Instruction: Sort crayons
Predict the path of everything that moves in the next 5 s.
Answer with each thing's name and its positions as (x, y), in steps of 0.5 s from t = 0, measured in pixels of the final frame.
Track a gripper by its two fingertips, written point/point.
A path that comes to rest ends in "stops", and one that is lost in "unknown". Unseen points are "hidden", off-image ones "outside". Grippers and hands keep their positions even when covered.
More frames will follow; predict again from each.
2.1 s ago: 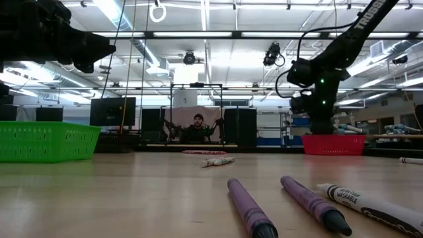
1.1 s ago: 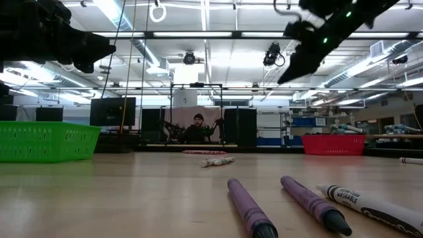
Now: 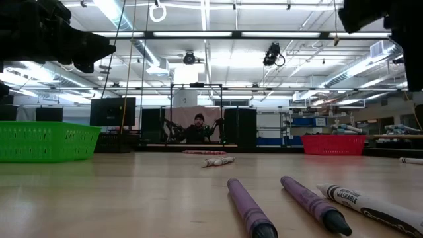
white crayon: hidden hidden hidden hidden hidden hidden hidden hidden hidden (413, 157) (370, 141)
white crayon: (419, 161) (419, 161) (419, 161) (419, 161) (410, 162) (411, 162) (413, 162) (414, 162) (414, 162) (411, 162) (393, 163)
robot's left gripper: (116, 49)/(110, 42) (116, 49)/(110, 42) (116, 49)/(110, 42) (116, 49)/(110, 42) (116, 49)/(110, 42) (116, 50)/(110, 43) (116, 50)/(110, 43) (116, 50)/(110, 43) (116, 50)/(110, 43) (116, 58)/(110, 54) (117, 48)/(111, 43)
robot's right gripper: (415, 93)/(415, 91) outside outside outside outside outside (416, 157)/outside outside outside outside (356, 140)/(358, 141)

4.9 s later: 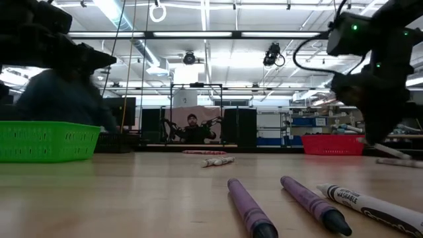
white crayon: (384, 149) (315, 109) (290, 76) (277, 46) (277, 34) (273, 34) (269, 32) (247, 25) (225, 17) (144, 57) (50, 109)
white crayon: (401, 163) (359, 163) (346, 163) (340, 163) stops
robot's left gripper: (116, 60)/(110, 58) (108, 6)/outside (150, 3)/outside (214, 17)/(211, 1) (239, 40)/(238, 25) (276, 48)/(282, 26) (278, 42)/(281, 32) (278, 42)/(279, 40) (239, 39)/(240, 38) (113, 61)/(113, 60) (43, 100)/(41, 100)
robot's right gripper: (370, 146)/(373, 147) (303, 105)/(304, 107) (277, 61)/(278, 64) (275, 38)/(275, 41) (275, 24)/(275, 26) (273, 25)/(273, 27) (273, 24)/(273, 27) (274, 19)/(274, 29) outside/(298, 2) outside outside

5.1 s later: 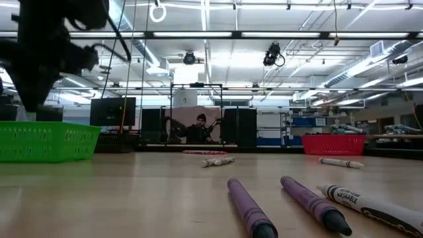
white crayon: (341, 163) (341, 163) (341, 163) (341, 163) (341, 163) (337, 161) (334, 148) hidden hidden hidden hidden
robot's left gripper: (38, 111)/(36, 111) (40, 136)/(34, 139) (73, 78)/(68, 74) (197, 10)/outside (233, 39)/(242, 21) outside (253, 9)/outside outside outside outside outside
robot's right gripper: outside outside (281, 6)/(284, 25) (310, 123)/(322, 126) (326, 161)/(341, 158) (331, 171)/(337, 171) (320, 143)/(323, 143) outside outside outside outside

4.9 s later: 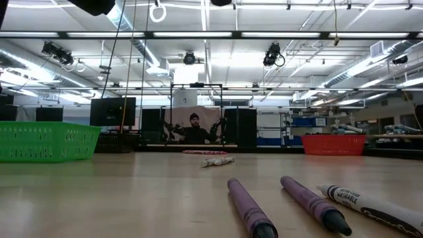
robot's left gripper: outside outside outside outside (61, 99)/(59, 99) (69, 133)/(67, 135) (89, 61)/(85, 54) outside outside outside outside

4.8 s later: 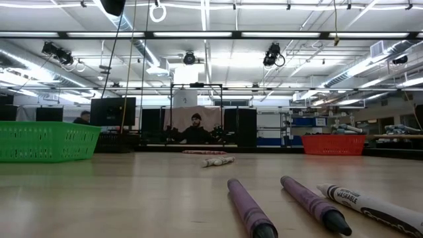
white crayon: hidden hidden hidden hidden hidden (401, 17) (295, 8) (255, 3) (245, 1) (236, 7) (116, 55)
robot's left gripper: outside outside outside outside outside (189, 2)/outside outside outside outside outside (124, 56)/(122, 55)

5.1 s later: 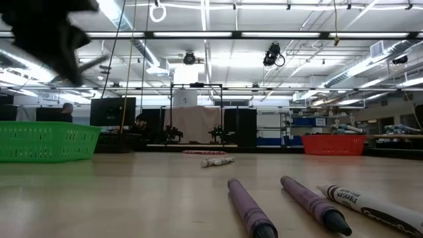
white crayon: (377, 210) (377, 210) (377, 210) (377, 210) (377, 210) (397, 209) (409, 182) (180, 166) (146, 162) (176, 161) (207, 160)
purple crayon: (315, 204) (315, 204) (315, 204) (315, 204) (315, 204) (280, 198) (273, 196) stops
purple crayon: (251, 211) (251, 211) (251, 211) (251, 211) (251, 211) (250, 211) (250, 211) (212, 213) (193, 213) (182, 213) (171, 213)
robot's left gripper: (88, 82)/(87, 82) (55, 136)/(53, 137) (31, 143)/(25, 146) (108, 70)/(106, 66) outside (167, 7)/outside (168, 6)/outside outside (192, 2)/outside (202, 105)/(207, 102) (207, 149)/(214, 148)
robot's right gripper: outside outside outside outside/(377, 83) outside/(361, 161) (409, 224)/(355, 213) outside/(418, 220) outside outside (232, 70)/(234, 73) (233, 77)/(237, 82)

